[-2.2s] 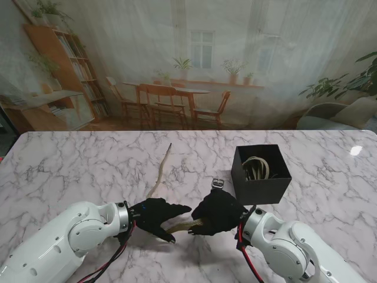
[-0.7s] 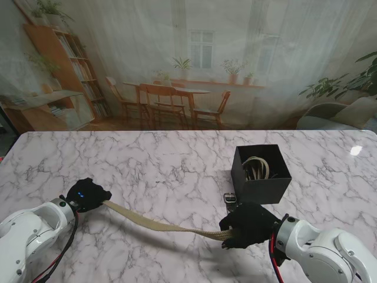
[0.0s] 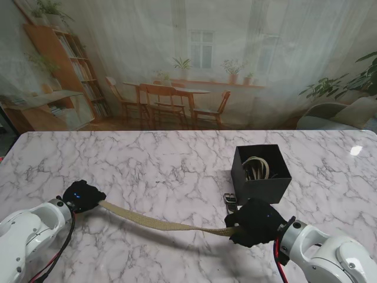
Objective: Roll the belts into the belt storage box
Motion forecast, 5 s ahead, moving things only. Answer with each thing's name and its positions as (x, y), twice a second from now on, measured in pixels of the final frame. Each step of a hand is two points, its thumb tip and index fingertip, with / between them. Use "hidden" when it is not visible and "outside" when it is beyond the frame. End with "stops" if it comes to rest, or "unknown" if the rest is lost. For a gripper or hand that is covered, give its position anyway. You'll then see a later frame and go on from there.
khaki woven belt: (160, 219) (163, 235) (153, 229) (156, 237) (156, 237) (152, 233) (140, 228) (138, 228) (140, 229) (145, 229) (145, 229)
left hand: (99, 203)/(105, 196) (87, 200)/(92, 193) (81, 198)/(85, 190) (78, 198)/(82, 190) (77, 198)/(81, 190) (72, 198)/(77, 190) (55, 193)/(59, 186) (59, 197)/(60, 183) (68, 190)/(69, 173) (96, 188)/(97, 172) (112, 199)/(114, 184)
right hand: (231, 238)/(227, 224) (239, 274)/(233, 249) (229, 245)/(224, 230) (238, 231)/(228, 223) (243, 238)/(221, 235) (243, 245)/(234, 242) (228, 243)/(226, 232) (210, 238)/(210, 228) (239, 233)/(219, 223) (237, 234)/(215, 227) (240, 233)/(224, 227)

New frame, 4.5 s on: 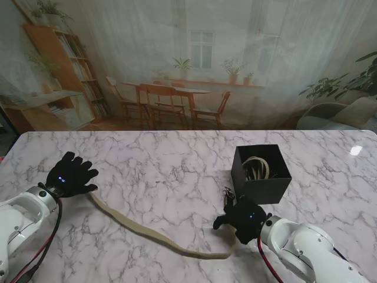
left hand: (96, 188)/(97, 172) (112, 199)/(114, 184) (127, 222)/(135, 202) (127, 232)/(140, 207) (124, 227)/(135, 203) (123, 217)/(130, 196) (123, 208)/(125, 189) (133, 198)/(135, 180) (138, 194)/(139, 177) (141, 191)/(143, 174) (144, 195)/(145, 178)
right hand: (237, 234)/(215, 227) (240, 233)/(224, 227) (234, 231)/(228, 224) (229, 224)/(232, 217) (232, 223)/(234, 214) (240, 227)/(234, 214) (247, 230)/(234, 215) (233, 228)/(234, 218) (239, 229)/(237, 217) (250, 230)/(239, 214) (244, 234)/(239, 218)

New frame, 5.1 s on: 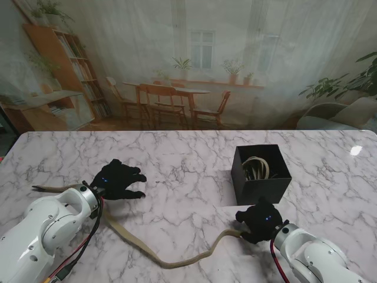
left hand: (144, 196)/(145, 179) (143, 203)/(146, 187) (142, 202)/(145, 186) stops
right hand: (242, 235)/(239, 219) (234, 221)/(224, 209) (231, 218)/(226, 203) (235, 219)/(230, 206) (250, 230)/(236, 225) (250, 225)/(242, 220) (252, 225)/(244, 223) (247, 236)/(236, 229) (245, 239)/(239, 227) (234, 238)/(229, 226) (226, 231)/(216, 220)

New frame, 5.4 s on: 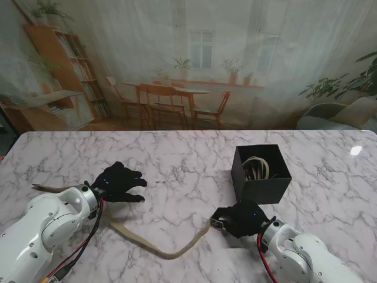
khaki woven belt: (150, 228) (152, 225) (153, 224) (154, 224) (157, 226) (158, 225) (158, 226) (158, 222) (156, 219) (159, 216) (165, 216)
right hand: (224, 228)/(213, 219) (228, 223)/(219, 212) (229, 222)/(217, 211) (226, 233)/(226, 222) (234, 237)/(223, 229) (233, 237)/(226, 230) (232, 241)/(225, 230) (225, 237)/(216, 227) (221, 230)/(210, 227) (219, 235)/(216, 227) (227, 238)/(216, 228)

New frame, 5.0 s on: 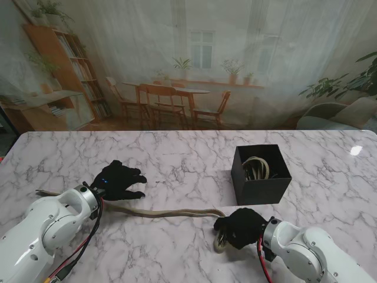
khaki woven belt: (165, 216) (165, 215) (166, 219) (168, 219) (168, 217) (169, 217) (176, 220) (184, 222) (186, 223) (185, 225) (183, 224)
right hand: (227, 238)/(216, 228) (229, 235)/(221, 227) (227, 242)/(220, 231) (222, 240)/(215, 231) (217, 235)/(209, 230) (214, 231)/(204, 229) (220, 235)/(208, 232) (226, 240)/(213, 235) (225, 241)/(211, 240) (223, 241)/(212, 238) (216, 239)/(206, 230)

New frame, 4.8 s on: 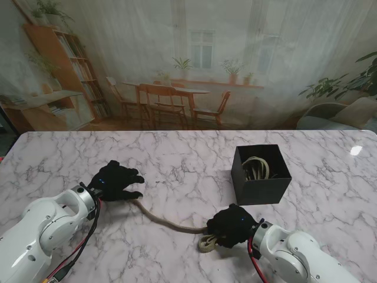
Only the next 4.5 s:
khaki woven belt: (183, 227) (183, 220) (184, 215) (192, 217) (192, 217) (192, 217) (193, 218) (197, 219) (199, 222) (201, 224)
right hand: (218, 241)/(210, 231) (214, 236)/(200, 227) (212, 236)/(206, 234) (221, 252)/(207, 238) (221, 249)/(208, 238) (221, 246)/(210, 237) (220, 242)/(211, 233) (219, 242)/(213, 230) (217, 241)/(212, 225) (213, 237)/(205, 222)

